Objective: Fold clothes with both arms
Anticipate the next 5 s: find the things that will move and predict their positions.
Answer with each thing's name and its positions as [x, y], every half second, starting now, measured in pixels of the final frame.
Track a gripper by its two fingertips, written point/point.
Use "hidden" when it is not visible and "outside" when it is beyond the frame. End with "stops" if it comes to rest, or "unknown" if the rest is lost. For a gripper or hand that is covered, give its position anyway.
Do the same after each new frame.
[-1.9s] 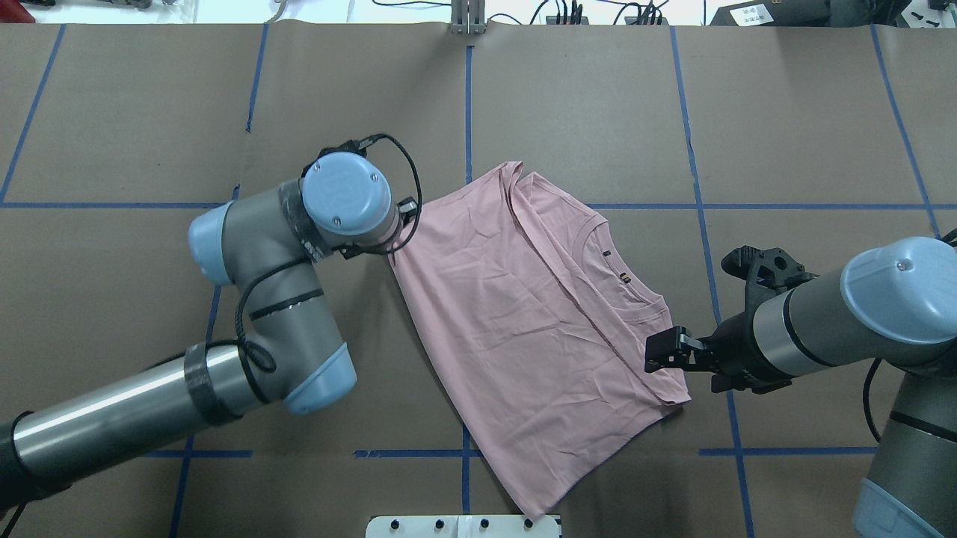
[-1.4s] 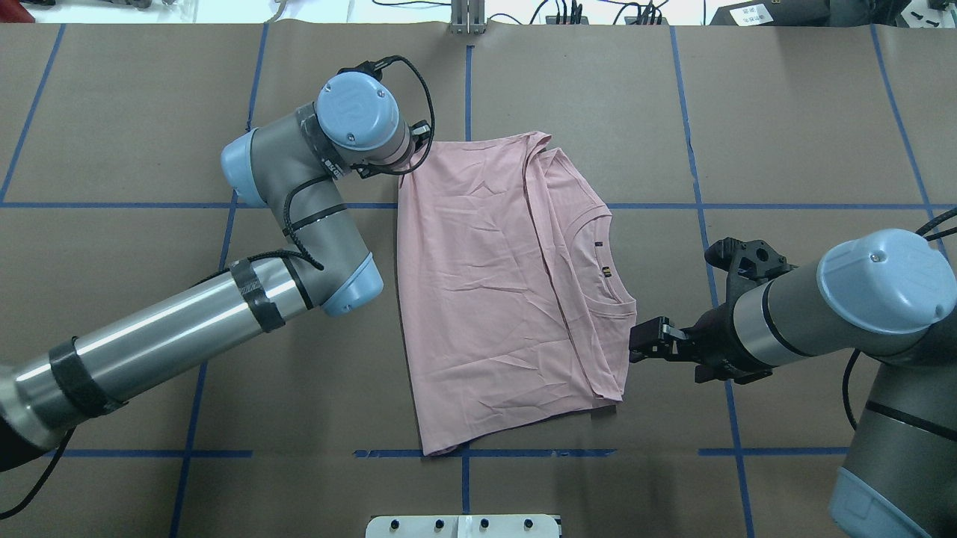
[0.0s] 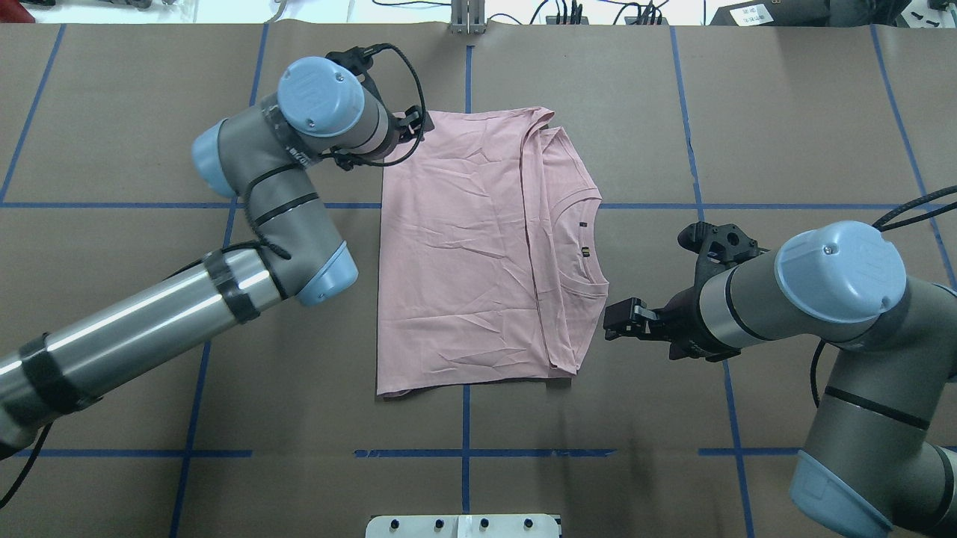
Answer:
robot's left gripper: [371, 162]/[418, 139] [363, 293]/[407, 259] [373, 380]/[414, 340] [373, 401]/[414, 361] [372, 402]/[410, 365] [382, 395]/[402, 374] [394, 386]/[395, 385] stops
robot's right gripper: [610, 334]/[668, 351] [606, 328]/[665, 345] [606, 326]/[664, 344] [606, 326]/[664, 344] [606, 325]/[664, 343] [606, 325]/[664, 343] [607, 325]/[665, 343] [576, 314]/[631, 337] [556, 341]/[608, 367] [560, 356]/[611, 381] [555, 358]/[601, 380]

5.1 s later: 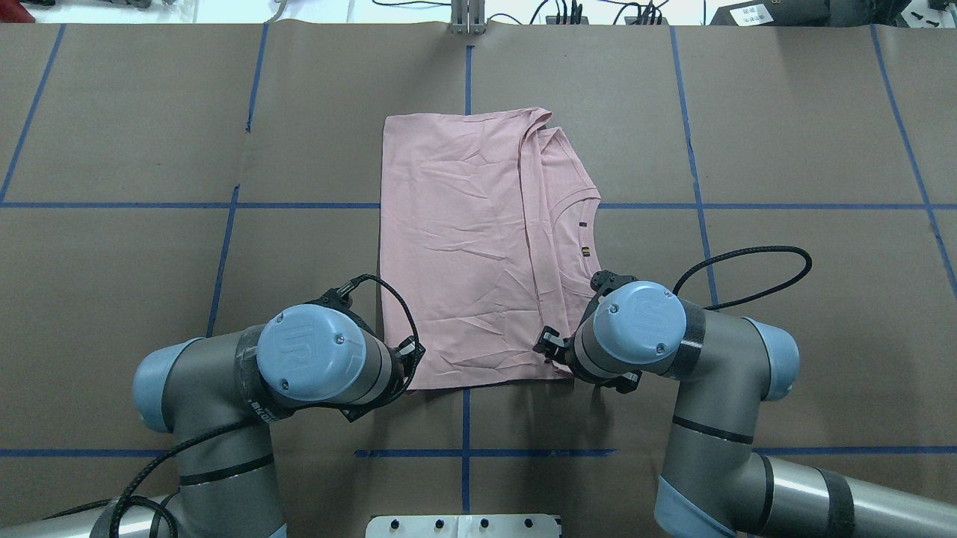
pink shirt: [483, 250] [483, 250] [483, 250] [484, 252] [484, 255] [482, 259] [475, 292] [472, 293] [474, 284] [476, 266] [476, 240]
robot's left gripper: [399, 382]/[399, 382] [400, 382]/[401, 382] [401, 383]/[401, 382] [400, 383]/[400, 383] [400, 384]/[400, 383] [387, 389]/[388, 389] [376, 428]/[377, 428] [372, 421]/[372, 421] [374, 349]/[374, 348] [373, 307]/[374, 307] [353, 194]/[369, 182]
robot's right gripper: [552, 357]/[598, 380] [550, 353]/[596, 375] [555, 351]/[600, 373] [567, 359]/[582, 366] [569, 360]/[573, 362] [559, 356]/[563, 358] [551, 373]/[555, 375] [551, 380]/[556, 382] [549, 333]/[553, 335] [540, 284]/[544, 287] [528, 185]/[532, 188]

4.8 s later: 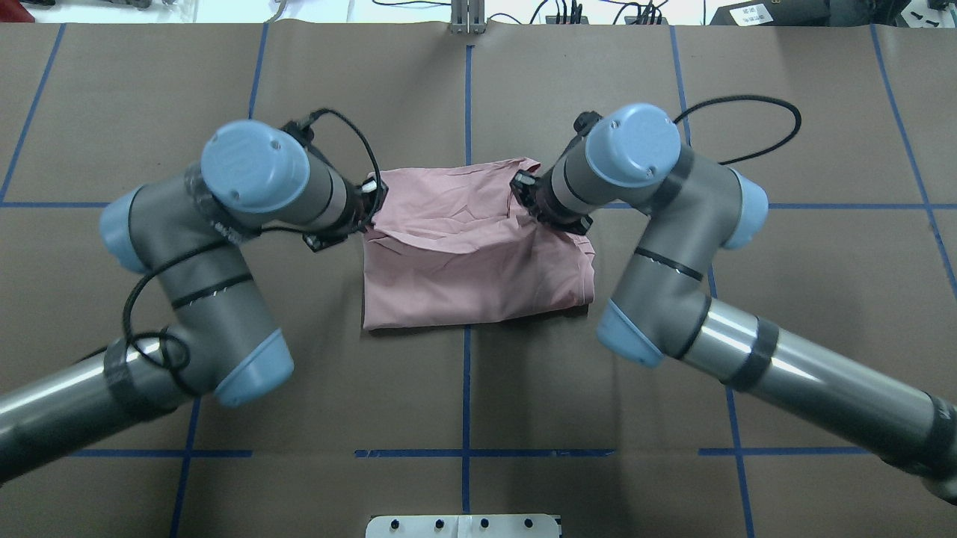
robot's left gripper: [364, 226]/[370, 221] [321, 154]/[359, 127] [313, 153]/[358, 122] [238, 103]/[288, 75] [24, 31]/[94, 26] outside outside outside outside outside outside
robot's right gripper: [530, 216]/[534, 219] [530, 135]/[549, 150] [538, 100]/[580, 132] [634, 57]/[684, 81] [848, 91]/[911, 92] outside outside outside outside outside outside

